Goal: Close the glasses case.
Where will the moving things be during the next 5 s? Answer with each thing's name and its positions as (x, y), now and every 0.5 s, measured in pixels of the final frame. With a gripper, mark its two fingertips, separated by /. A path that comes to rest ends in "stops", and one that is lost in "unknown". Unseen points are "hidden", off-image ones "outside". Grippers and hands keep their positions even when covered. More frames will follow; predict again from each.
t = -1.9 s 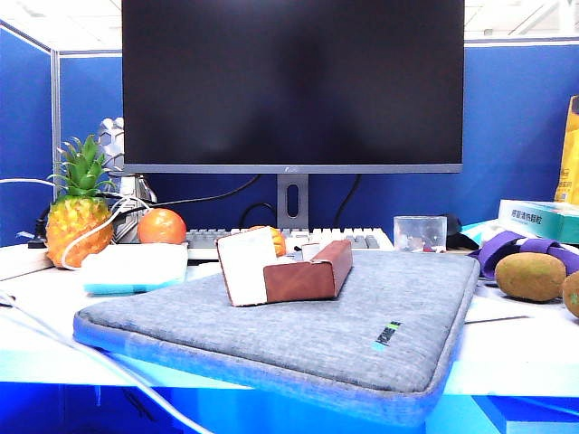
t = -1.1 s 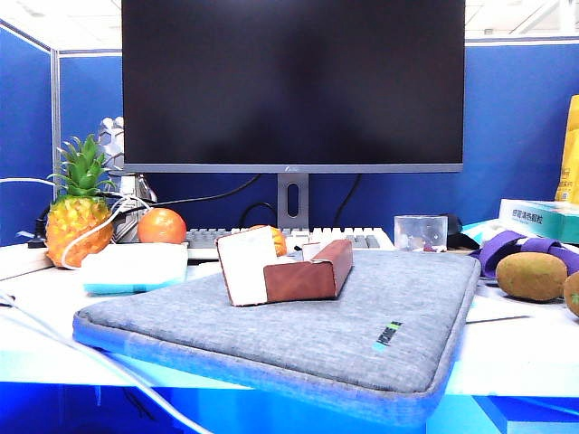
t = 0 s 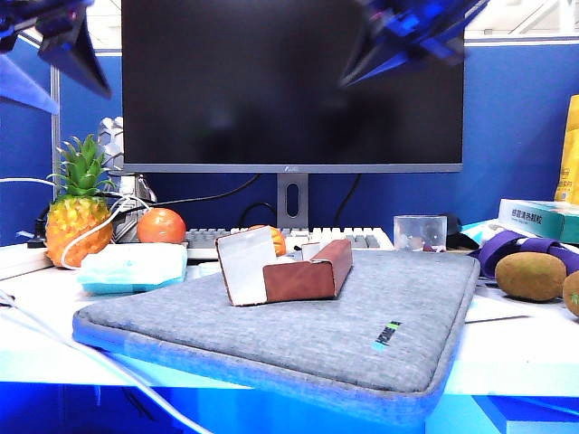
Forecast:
brown leather glasses case: (286, 269) (286, 269) (286, 269) (286, 269) (321, 264) (339, 261) stops
grey laptop sleeve: (303, 325) (303, 325) (303, 325) (303, 325) (316, 323) (322, 321) stops
robot's left gripper: (62, 110)/(111, 98) (67, 138)/(115, 127) (67, 138)/(115, 127) (67, 138)/(116, 128) (66, 141)/(115, 130) (63, 146)/(112, 137) (144, 156)/(188, 136) (208, 216)/(245, 194) (234, 224)/(267, 197) (238, 249)/(273, 222) (246, 255)/(280, 229)
robot's right gripper: (340, 91)/(340, 91) (245, 149)/(245, 149) (220, 197)/(220, 197) (219, 224)/(219, 224) (256, 242)/(256, 242) (299, 208)/(299, 208) (316, 143)/(316, 143) (364, 126)/(364, 126) (422, 182)/(422, 182) (410, 241)/(410, 241) (399, 244)/(399, 244)

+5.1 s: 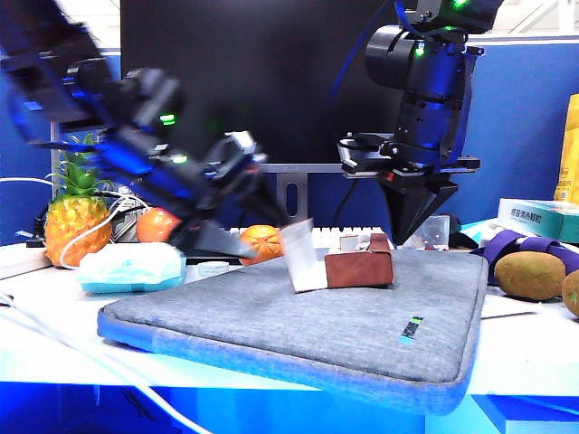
brown leather glasses case: (339, 260) (340, 260) (337, 261) (337, 261) (337, 260) (344, 259) (348, 259) (350, 259) (355, 261) stops
robot's left gripper: (261, 257)/(296, 231) (310, 227)/(345, 199) (289, 186)/(328, 160) (226, 217)/(272, 215) (248, 239)/(292, 227) (281, 250)/(325, 230) (294, 250)/(337, 226) (312, 250)/(352, 221) (324, 253)/(362, 221) (265, 79)/(306, 63) outside
robot's right gripper: (398, 244)/(398, 244) (391, 244)/(391, 244) (394, 247)/(394, 247) (390, 244)/(390, 244) (389, 244)/(389, 244) (389, 245)/(389, 245) (392, 246)/(392, 246) (399, 250)/(399, 250) (407, 249)/(407, 249) (415, 90)/(415, 90) outside

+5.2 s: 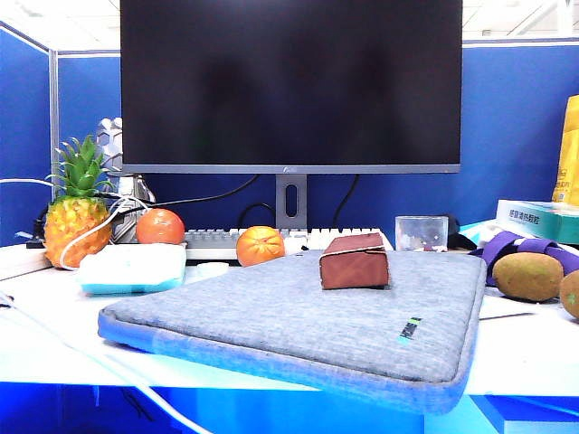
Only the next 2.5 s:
robot's left gripper: outside outside outside outside outside/(8, 42) outside/(6, 55)
robot's right gripper: outside outside outside outside (577, 72)/(577, 72) outside

